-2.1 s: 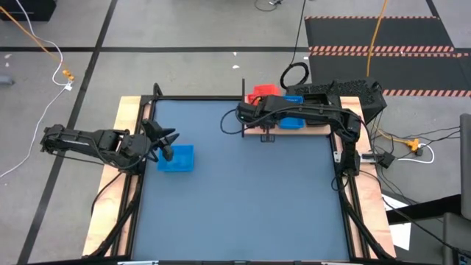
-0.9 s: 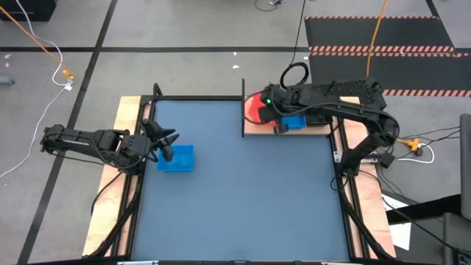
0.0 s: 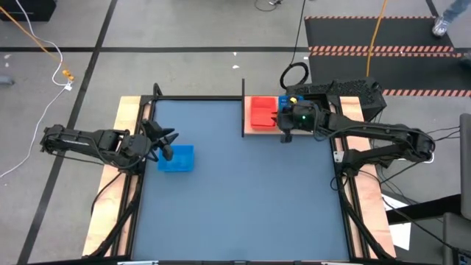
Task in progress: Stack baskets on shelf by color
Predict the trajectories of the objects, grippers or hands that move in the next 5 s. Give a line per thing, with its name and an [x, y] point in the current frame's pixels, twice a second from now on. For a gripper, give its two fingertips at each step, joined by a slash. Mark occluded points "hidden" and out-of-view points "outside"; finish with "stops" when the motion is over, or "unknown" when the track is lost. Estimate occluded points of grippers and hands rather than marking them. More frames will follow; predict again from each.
blue plastic basket: [176, 158] [176, 158] [176, 158] [176, 158] [175, 159] [175, 158] [179, 154] [194, 150] [241, 124] [284, 104] [293, 107]
robot's right gripper: [270, 116]/[271, 112] [273, 119]/[274, 112] [240, 140]/[242, 133] [199, 157]/[196, 152] [197, 156]/[193, 153] [192, 160]/[188, 156] [192, 161]/[188, 158] [197, 166]/[197, 166] [240, 144]/[240, 144] [287, 118]/[287, 118] [293, 122]/[293, 122]

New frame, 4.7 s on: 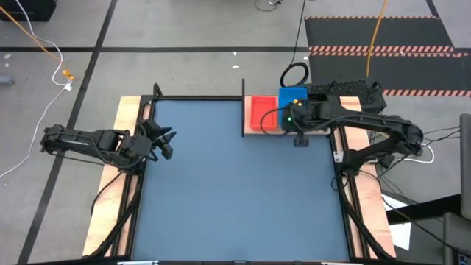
robot's left gripper: [172, 128]/[176, 132] [172, 128]/[176, 131] [172, 128]/[176, 132] [172, 128]/[176, 132] [187, 134]/[190, 140] [184, 137]/[186, 143] [185, 139]/[187, 144] [186, 144]/[188, 149] [183, 147]/[184, 153] [186, 149]/[187, 153] [187, 154]/[188, 154]
robot's right gripper: [291, 122]/[291, 122] [292, 122]/[292, 122] [294, 121]/[294, 116] [292, 127]/[293, 121] [258, 141]/[258, 135] [273, 145]/[273, 145] [286, 145]/[286, 145] [296, 153]/[296, 153] [303, 158]/[303, 158] [298, 158]/[298, 158] [298, 158]/[298, 158]

